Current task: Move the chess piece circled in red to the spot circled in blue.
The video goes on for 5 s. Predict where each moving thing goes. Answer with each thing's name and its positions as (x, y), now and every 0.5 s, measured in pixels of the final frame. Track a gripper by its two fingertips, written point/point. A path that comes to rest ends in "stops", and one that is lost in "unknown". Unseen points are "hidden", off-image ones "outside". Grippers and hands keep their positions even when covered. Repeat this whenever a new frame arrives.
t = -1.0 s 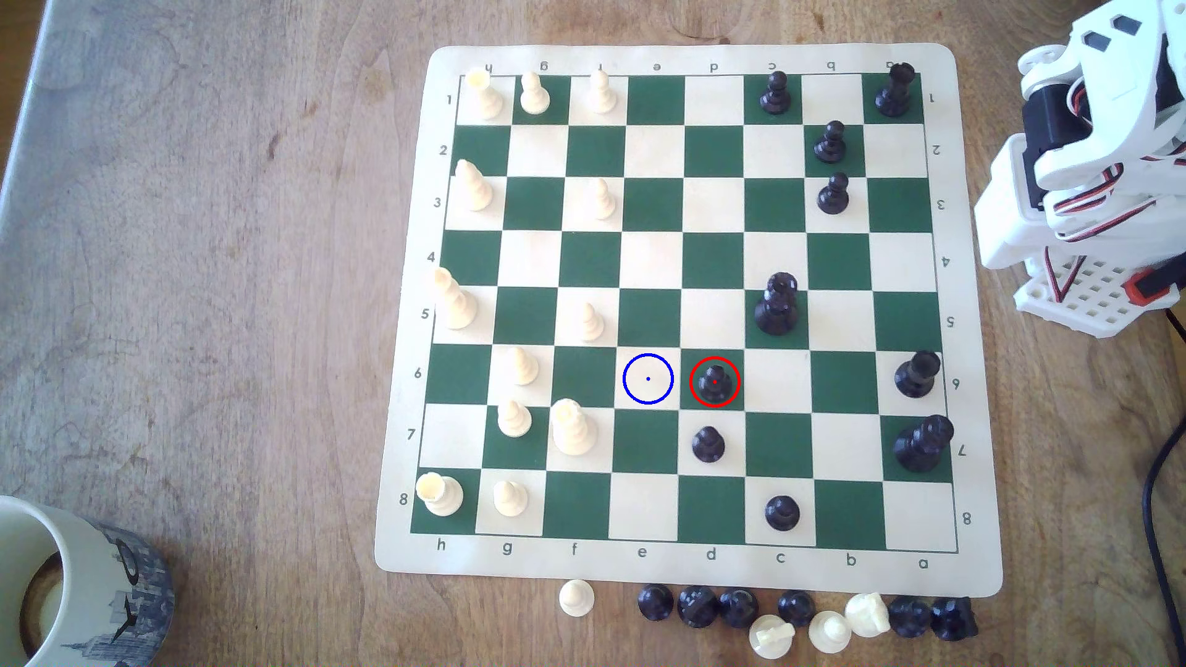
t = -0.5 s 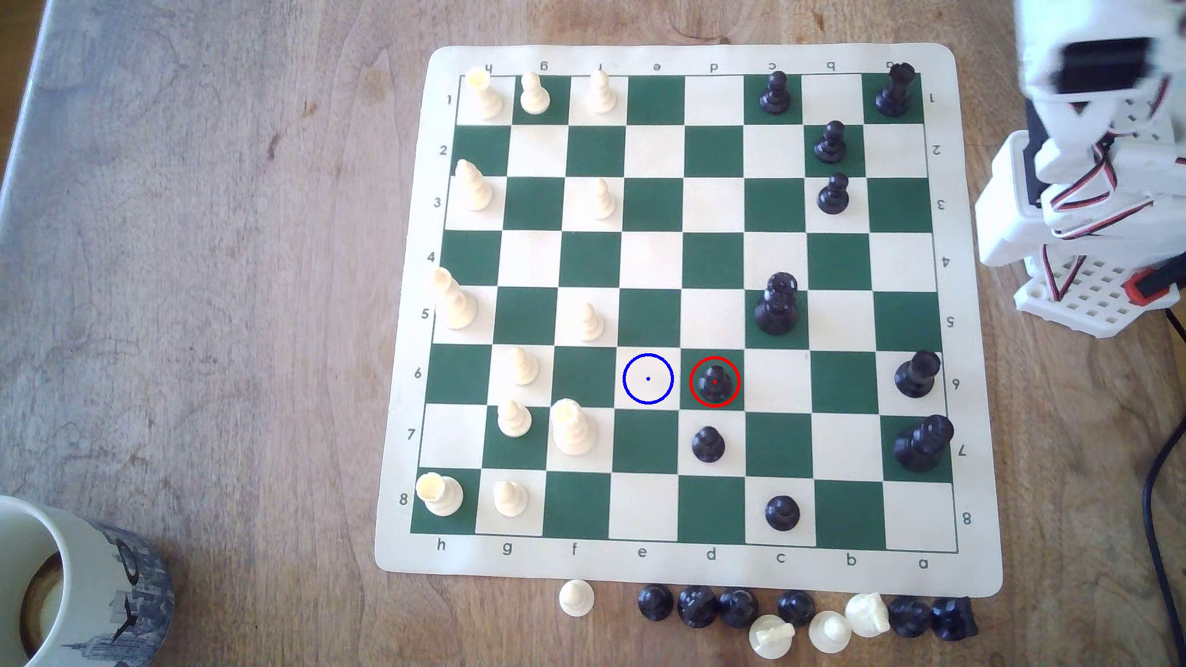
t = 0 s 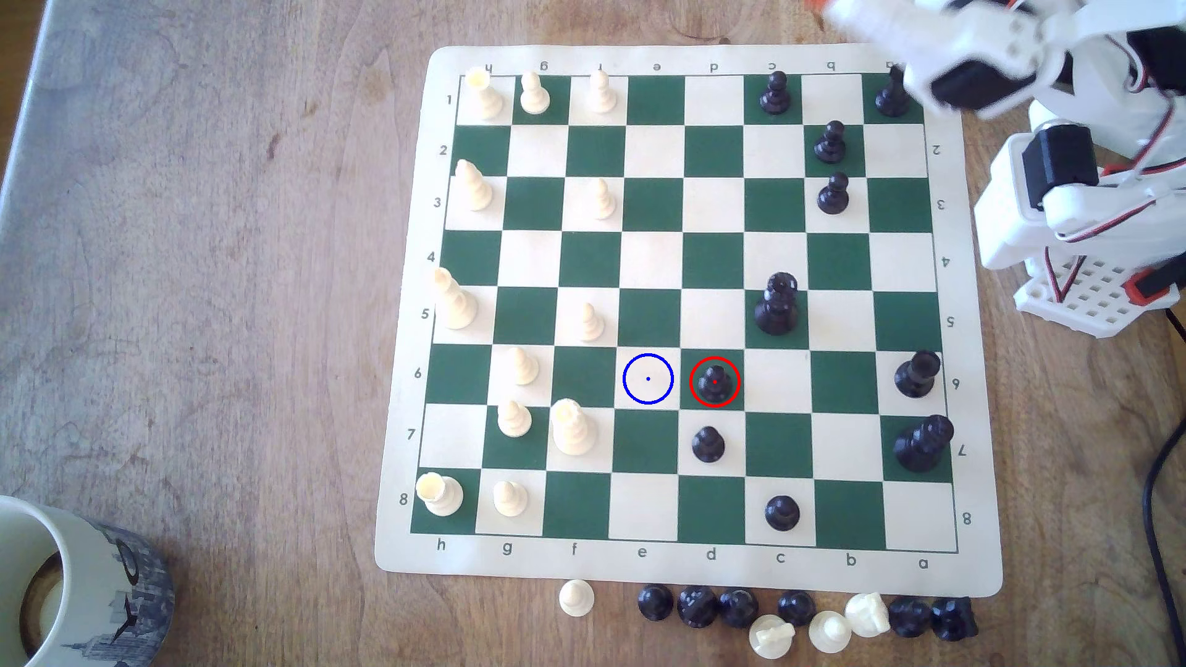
gripper: outside (730, 201)/(728, 193) (707, 299)/(704, 276) (722, 347)/(720, 323) (711, 376)/(708, 349) (707, 395)/(704, 366) (702, 399)/(699, 375) (702, 399)/(699, 377) (702, 399)/(699, 380) (712, 394)/(710, 383) (663, 388)/(662, 376)

